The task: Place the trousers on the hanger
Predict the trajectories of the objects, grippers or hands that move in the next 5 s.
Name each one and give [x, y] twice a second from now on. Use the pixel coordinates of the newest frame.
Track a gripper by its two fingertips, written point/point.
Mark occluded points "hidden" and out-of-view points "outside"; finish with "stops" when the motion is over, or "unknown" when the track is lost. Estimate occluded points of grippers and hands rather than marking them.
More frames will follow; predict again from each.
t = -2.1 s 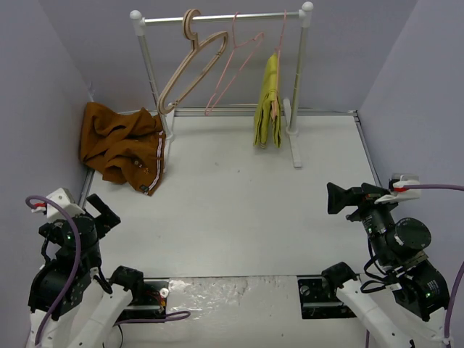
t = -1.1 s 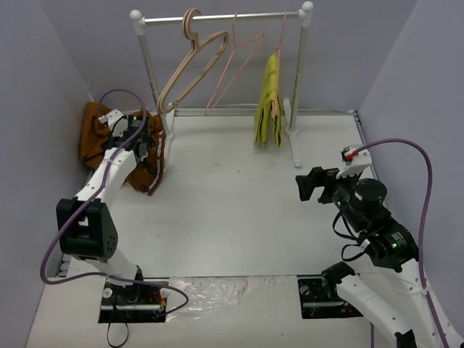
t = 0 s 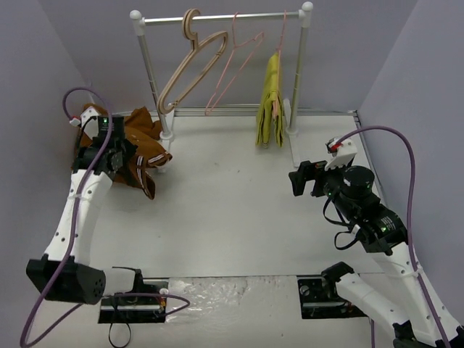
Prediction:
brown trousers: [123, 147] [148, 177] [168, 203] [167, 204] [166, 204] [170, 203] [202, 196] [223, 188] [238, 179] [242, 177] [242, 180]
left gripper: [129, 149]/[126, 152] [192, 179]/[190, 182] [220, 178]/[196, 183] [213, 212]/[192, 215] [205, 232]/[191, 234] [194, 238]/[188, 238] [203, 237]/[198, 237] [227, 220]/[217, 221] [254, 184]/[234, 187] [210, 171]/[187, 183] [157, 185]/[137, 202]
right gripper: [297, 194]/[316, 195] [299, 193]/[318, 194] [278, 195]/[296, 198] [257, 212]/[276, 213] [250, 213]/[263, 214] [259, 203]/[262, 205] [301, 175]/[304, 178] [321, 156]/[327, 161] [327, 151]/[340, 163] [316, 175]/[332, 191] [324, 199]/[339, 220]

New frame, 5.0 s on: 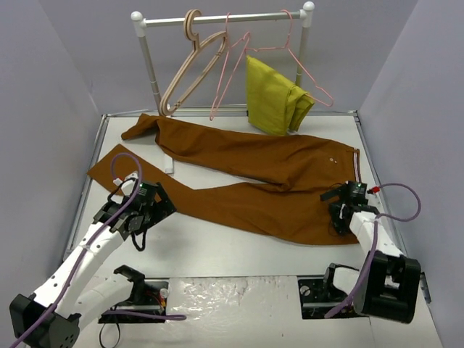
brown trousers: [241, 179] [243, 186] [245, 187] [245, 187] [245, 187] [246, 188] [260, 183] [261, 188] [256, 194] [246, 199] [246, 199]
left gripper: [158, 184]/[138, 202] [148, 186]/[128, 205] [127, 159]/[109, 183] [132, 148]/[116, 167] [125, 167]/[122, 170] [121, 168]/[118, 171] [108, 153]/[105, 156] [108, 217]/[105, 221] [98, 224]/[94, 229] [92, 194]/[73, 218] [113, 186]/[96, 210]
right gripper: [322, 199]/[337, 220] [339, 197]/[352, 217] [315, 188]/[332, 201] [308, 192]/[326, 203] [307, 193]/[325, 203] [306, 193]/[325, 203] [303, 193]/[321, 203] [285, 201]/[306, 208] [279, 207]/[299, 212] [280, 207]/[300, 212] [278, 191]/[298, 196]

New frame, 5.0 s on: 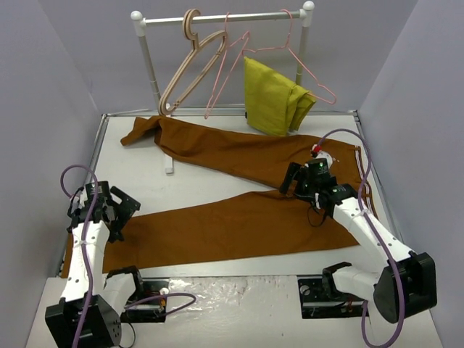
brown trousers: [246, 199] [246, 199] [246, 199] [249, 204] [251, 207] [251, 207] [251, 208] [248, 208] [239, 209] [234, 206] [233, 205]
left gripper: [112, 188]/[96, 212] [115, 168]/[97, 192] [117, 170]/[99, 194] [115, 165]/[98, 188] [127, 157]/[109, 177] [144, 156]/[129, 168] [147, 162]/[141, 164] [133, 164]/[129, 166] [112, 174]/[108, 176] [106, 163]/[103, 165] [106, 136]/[90, 151]
right gripper: [282, 192]/[302, 198] [234, 181]/[254, 178] [223, 174]/[240, 171] [238, 183]/[248, 182] [249, 190]/[253, 190] [249, 191]/[253, 191] [249, 191]/[254, 191] [251, 192]/[255, 192] [250, 193]/[255, 193] [236, 202]/[254, 198] [281, 181]/[299, 189]

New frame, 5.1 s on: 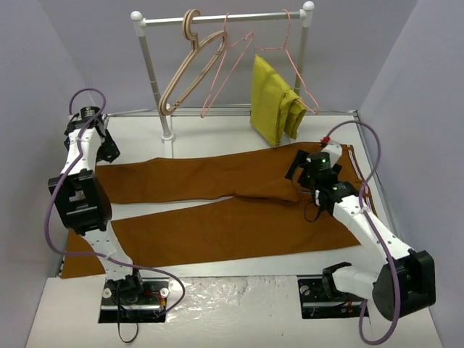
brown trousers: [233, 205] [236, 207] [246, 215] [248, 217] [248, 217] [248, 217] [248, 218] [247, 218] [245, 216] [244, 215] [241, 210]
left gripper: [106, 132]/[88, 149] [119, 157]/[100, 173] [129, 161]/[110, 177] [134, 155]/[115, 171] [128, 132]/[112, 151] [130, 135]/[114, 154] [130, 164]/[127, 166] [130, 167]/[126, 170] [123, 157]/[120, 160] [116, 153]/[112, 156] [106, 149]/[102, 153]
right gripper: [288, 178]/[306, 187] [333, 195]/[345, 215] [358, 194]/[364, 216] [347, 169]/[357, 192] [334, 162]/[351, 184] [326, 164]/[348, 185] [325, 162]/[346, 183] [328, 145]/[345, 163] [336, 153]/[341, 158] [338, 154]/[341, 157] [342, 152]/[345, 155]

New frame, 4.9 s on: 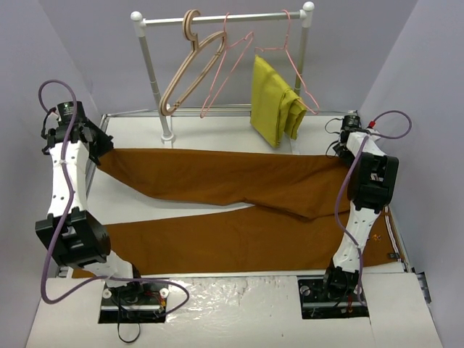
brown trousers: [241, 210] [238, 201] [235, 189] [235, 196] [241, 209] [248, 223] [252, 230] [252, 230] [256, 223] [261, 200] [261, 199]
left gripper: [107, 149]/[103, 153] [100, 138]/[96, 142] [93, 123]/[89, 127] [97, 144]/[94, 149] [106, 175]/[102, 179] [113, 207]/[110, 211] [112, 219]/[109, 222] [109, 179]/[90, 203] [147, 186]/[127, 217] [153, 159]/[133, 188] [132, 183]/[116, 213]
right gripper: [340, 152]/[344, 155] [349, 142]/[352, 146] [357, 129]/[360, 133] [363, 150]/[366, 154] [366, 182]/[369, 185] [370, 210]/[373, 213] [381, 214]/[383, 217] [350, 185]/[361, 208] [335, 192]/[357, 217] [340, 169]/[359, 195] [318, 176]/[338, 195]

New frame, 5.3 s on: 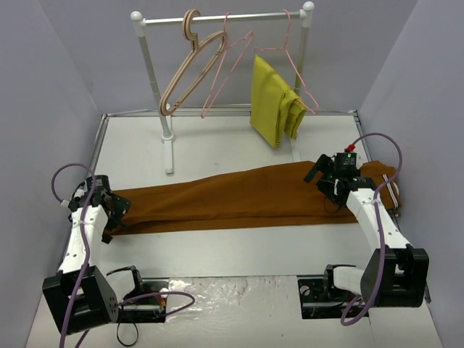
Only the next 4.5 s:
brown trousers: [261, 199] [261, 199] [256, 198] [255, 198] stops
left gripper: [120, 198]/[106, 228] [118, 209]/[111, 221] [112, 189]/[109, 193] [113, 190]/[110, 193] [115, 196]/[112, 199] [109, 191]/[106, 195] [108, 181]/[100, 192] [116, 177]/[102, 194] [119, 180]/[104, 195] [120, 181]/[104, 195]
right gripper: [306, 181]/[326, 196] [303, 183]/[323, 196] [302, 183]/[322, 196] [302, 185]/[322, 197] [302, 186]/[322, 199] [303, 188]/[322, 200] [285, 197]/[304, 204] [240, 209]/[259, 205] [215, 217]/[232, 207] [212, 218]/[227, 207]

